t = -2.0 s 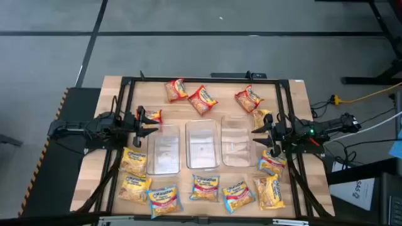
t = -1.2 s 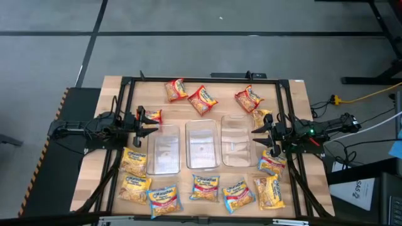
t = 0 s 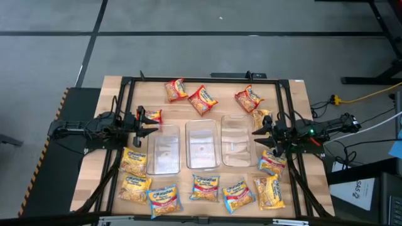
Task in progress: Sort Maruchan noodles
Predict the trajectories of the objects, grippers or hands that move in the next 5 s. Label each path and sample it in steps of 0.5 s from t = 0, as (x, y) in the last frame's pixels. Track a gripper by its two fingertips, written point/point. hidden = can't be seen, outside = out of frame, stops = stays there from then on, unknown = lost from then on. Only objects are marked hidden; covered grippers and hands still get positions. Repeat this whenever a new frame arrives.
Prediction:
robot's left gripper: (159, 123)/(158, 129) (159, 123)/(158, 129) (159, 123)/(158, 129) (159, 127)/(157, 131) (159, 117)/(159, 122) (158, 115)/(159, 120) (159, 118)/(160, 123) stops
robot's right gripper: (254, 140)/(252, 133) (253, 147)/(251, 140) (249, 149)/(247, 143) (244, 147)/(243, 141) (243, 136)/(243, 129) (243, 129)/(244, 123) (243, 136)/(244, 131) (242, 139)/(243, 134) (243, 144)/(243, 139) (243, 144)/(242, 139) (242, 139)/(242, 134)

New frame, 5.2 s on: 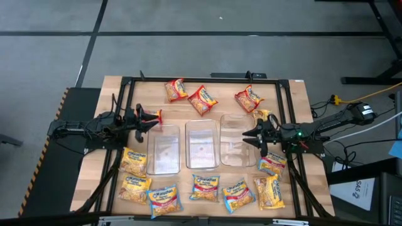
robot's left gripper: (159, 117)/(159, 121) (158, 114)/(158, 119) (148, 101)/(150, 106) (148, 90)/(151, 95) (148, 88)/(152, 93) (144, 97)/(149, 101) (143, 103)/(148, 107) (137, 113)/(141, 117) (140, 116)/(143, 119) (141, 117)/(142, 117) (146, 107)/(146, 107)

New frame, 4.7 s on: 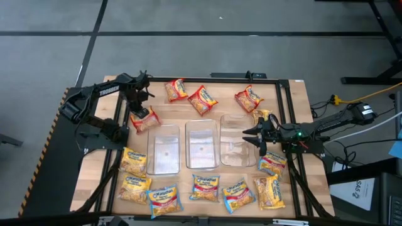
red noodle packet: (144, 119) (150, 119) (164, 102) (165, 110) (163, 125) (163, 129) (166, 130) (165, 135) stops
robot's left gripper: (137, 114)/(137, 114) (153, 109)/(153, 109) (165, 98)/(165, 98) (164, 107)/(164, 107) (160, 124)/(160, 124) (159, 128)/(159, 128) (165, 129)/(165, 129) (163, 123)/(163, 124) (165, 103)/(166, 106) (174, 79)/(177, 83) (178, 76)/(182, 79)

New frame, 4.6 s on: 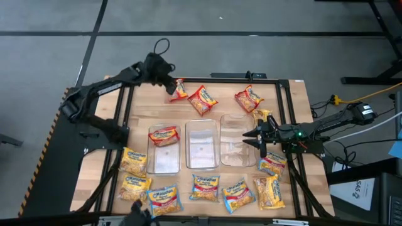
red noodle packet: (176, 90) (176, 90) (175, 91) (175, 91) (177, 91) (177, 92) (173, 106) (169, 120) (167, 130) (167, 138) (167, 141)
robot's left gripper: (175, 79)/(178, 82) (177, 76)/(181, 79) (177, 85)/(182, 89) (178, 91)/(182, 96) (179, 94)/(180, 94) (176, 86)/(176, 86) (180, 89)/(180, 89) (173, 114)/(173, 114) (163, 128)/(163, 128) (161, 134)/(161, 134) (167, 133)/(167, 133)

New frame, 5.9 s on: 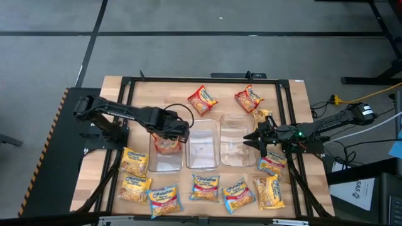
robot's left gripper: (173, 135)/(176, 136) (178, 109)/(181, 110) (175, 98)/(178, 100) stops
robot's right gripper: (243, 143)/(243, 138) (243, 143)/(243, 138) (246, 138)/(244, 132) (270, 112)/(275, 108) (268, 115)/(273, 112) (268, 84)/(275, 81) (261, 94)/(267, 94) (267, 112)/(273, 112) (268, 116)/(274, 117) (267, 115)/(273, 115) (266, 116)/(270, 115)

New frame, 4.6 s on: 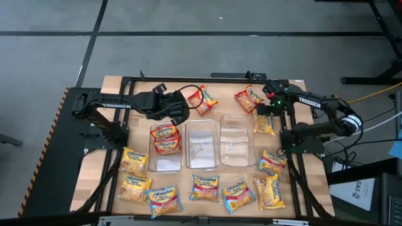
yellow noodle packet: (263, 122) (264, 121) (264, 124) (270, 107) (255, 104) (249, 112) (243, 121) (240, 121) stops
robot's right gripper: (267, 116)/(273, 116) (267, 115)/(268, 115) (267, 116)/(267, 116) (269, 100)/(269, 100) (258, 93)/(258, 93) (249, 107)/(249, 107) (245, 115)/(245, 115) (237, 116)/(237, 116) (237, 116)/(237, 116) (237, 116)/(237, 116) (243, 115)/(243, 115)

